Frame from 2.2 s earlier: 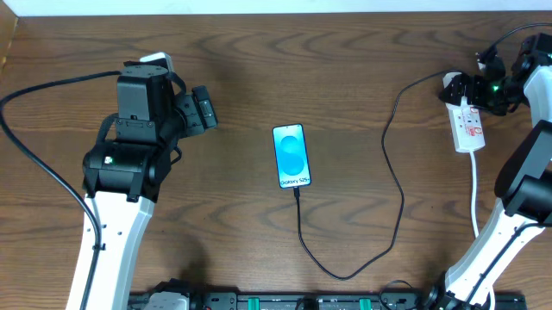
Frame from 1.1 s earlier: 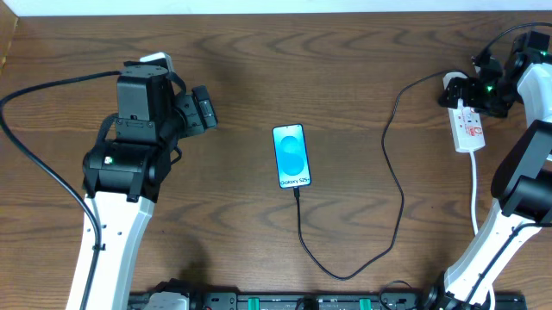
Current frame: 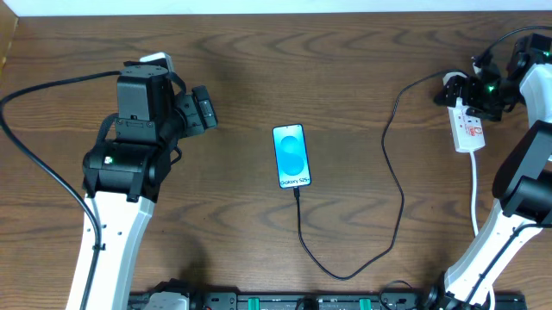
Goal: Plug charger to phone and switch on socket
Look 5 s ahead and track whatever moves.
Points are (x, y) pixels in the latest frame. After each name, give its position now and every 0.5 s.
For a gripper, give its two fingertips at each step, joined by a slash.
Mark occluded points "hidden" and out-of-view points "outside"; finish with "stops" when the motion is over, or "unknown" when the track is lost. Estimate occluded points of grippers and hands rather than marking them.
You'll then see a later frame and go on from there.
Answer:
robot's right gripper: (436, 99)/(467, 111) (456, 92)/(490, 103) (442, 96)/(473, 106) (440, 95)/(471, 105) (440, 96)/(472, 106) stops

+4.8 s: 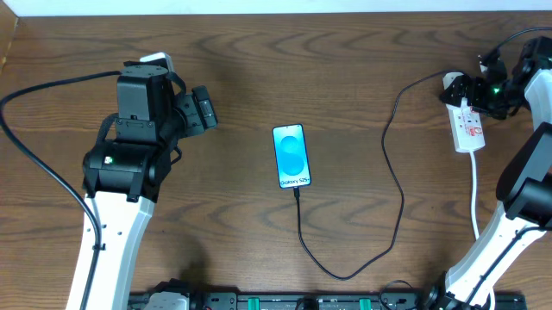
robot's left gripper: (159, 108)/(204, 97) (159, 108)/(204, 97) (159, 108)/(204, 97) (159, 108)/(204, 97) (159, 108)/(204, 97) (159, 141)/(204, 131) (154, 173)/(197, 165) (142, 165)/(184, 158) (155, 177)/(193, 168) stops
robot's right gripper: (441, 98)/(471, 108) (451, 101)/(486, 117) (489, 69)/(539, 87) stops

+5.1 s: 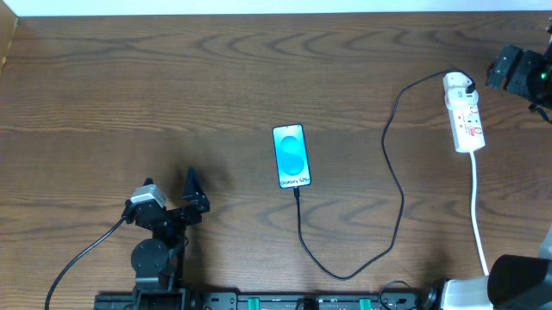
robot's right gripper: (492, 69)/(542, 87) (492, 69)/(542, 87) (497, 53)/(548, 71) (422, 73)/(466, 79) (412, 151)/(455, 154) (412, 174)/(455, 178) (423, 170)/(470, 174) stops

